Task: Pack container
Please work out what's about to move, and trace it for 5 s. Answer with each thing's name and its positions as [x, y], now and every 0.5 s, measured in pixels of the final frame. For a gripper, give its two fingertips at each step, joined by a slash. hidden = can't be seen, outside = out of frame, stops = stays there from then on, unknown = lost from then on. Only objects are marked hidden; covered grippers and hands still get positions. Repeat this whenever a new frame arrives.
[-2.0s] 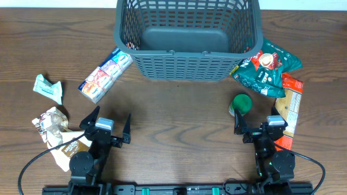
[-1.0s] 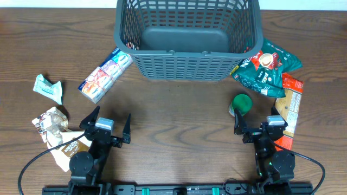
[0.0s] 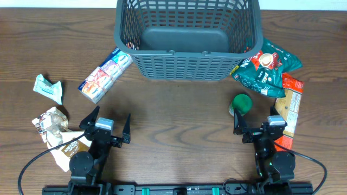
orange-ended spaghetti packet: [285, 114] [285, 114] [285, 114] [285, 114] [285, 114] [285, 114] [284, 112] [280, 114] [277, 123] [302, 94] [283, 43]
robot's right gripper: [240, 109]/[268, 108] [259, 112]/[289, 118] [288, 108]/[323, 121] [293, 101]/[325, 113] [277, 111]/[304, 121] [277, 112]/[302, 122] [275, 107]/[291, 115] [283, 111]/[283, 112] [278, 123]/[278, 123] [304, 91]/[304, 91] [272, 30]/[272, 30]

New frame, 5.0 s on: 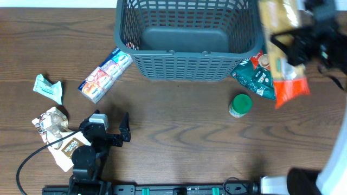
orange-ended spaghetti packet: [283, 43] [221, 12] [179, 23] [181, 42] [182, 53] [182, 53] [182, 53] [182, 53] [182, 53] [181, 53] [179, 53]
green Nescafe bag: [266, 69] [266, 69] [266, 69] [266, 69] [266, 69] [266, 69] [266, 69] [264, 68] [262, 68] [260, 67] [257, 67]
robot's right gripper: [272, 30]/[272, 30] outside [179, 24]/[179, 24] [180, 46]/[182, 40] [176, 42]/[184, 23] outside [302, 35]/[323, 56] [271, 65]/[286, 83] [265, 67]/[279, 84] [263, 68]/[273, 79] [256, 70]/[261, 74]

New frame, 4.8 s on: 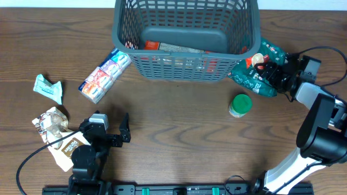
orange-ended spaghetti packet: [180, 53] [178, 53] [177, 53] [177, 53] [177, 53] [172, 53] [171, 53] [171, 53] [171, 53] [172, 53] [181, 55]
green Nescafe bag: [259, 67] [255, 67] [261, 65] [277, 40] [280, 12] [270, 6] [269, 3] [267, 2] [227, 9] [208, 29] [220, 28]
grey plastic basket: [186, 36] [182, 36] [180, 36] [180, 36] [181, 36] [176, 35] [173, 35] [172, 36] [172, 36] [173, 36] [187, 37]
robot's right gripper: [257, 68]/[267, 76] [257, 71]/[257, 71] [266, 70]/[266, 70] [299, 35]/[299, 35] outside outside outside outside outside [213, 26]/[213, 25] [228, 24]/[229, 24]

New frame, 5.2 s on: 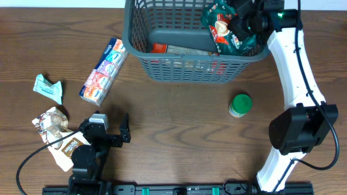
green Nescafe bag: [228, 29] [226, 28] [211, 35] stops
robot's right gripper: [236, 23]/[236, 23] [230, 25]/[230, 24] [207, 31]/[231, 15] [286, 31]/[331, 32] [276, 82]/[314, 90] [245, 102]/[275, 106] [233, 100]/[259, 102] [229, 99]/[254, 101] [226, 103]/[250, 105] [229, 107]/[250, 109] [230, 108]/[251, 110]

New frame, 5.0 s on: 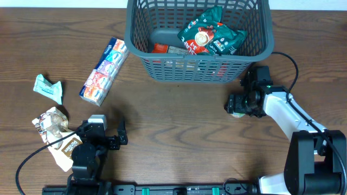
small jar with green lid: [240, 106] [240, 106] [241, 106] [243, 106] [251, 108] [274, 105] hidden hidden hidden hidden hidden
robot's right gripper: [230, 108]/[251, 110] [230, 105]/[251, 107] [231, 106]/[249, 109] [233, 106]/[247, 108] [242, 108]/[256, 113] [274, 90]/[291, 99] [291, 24]/[313, 31] [226, 9]/[244, 7] [177, 29]/[191, 23] [171, 16]/[185, 10] [165, 28]/[178, 22]

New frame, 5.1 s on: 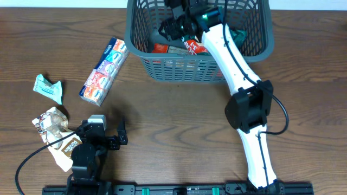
robot's left gripper: [94, 116]/[122, 117] [94, 116]/[122, 117] [85, 114]/[115, 113] [53, 71]/[92, 66] [52, 38]/[84, 38] [74, 48]/[99, 54] [91, 55]/[113, 64] [94, 65]/[116, 73] [96, 75]/[117, 83] [98, 74]/[118, 81] [106, 79]/[112, 81]
robot's right gripper: [164, 31]/[177, 26] [161, 36]/[182, 27] [173, 16]/[198, 4] outside/[344, 6] [289, 44]/[315, 59] [272, 54]/[297, 66] [269, 49]/[295, 60] [269, 49]/[296, 60] [280, 58]/[305, 70] [293, 62]/[318, 76] [293, 63]/[318, 77]

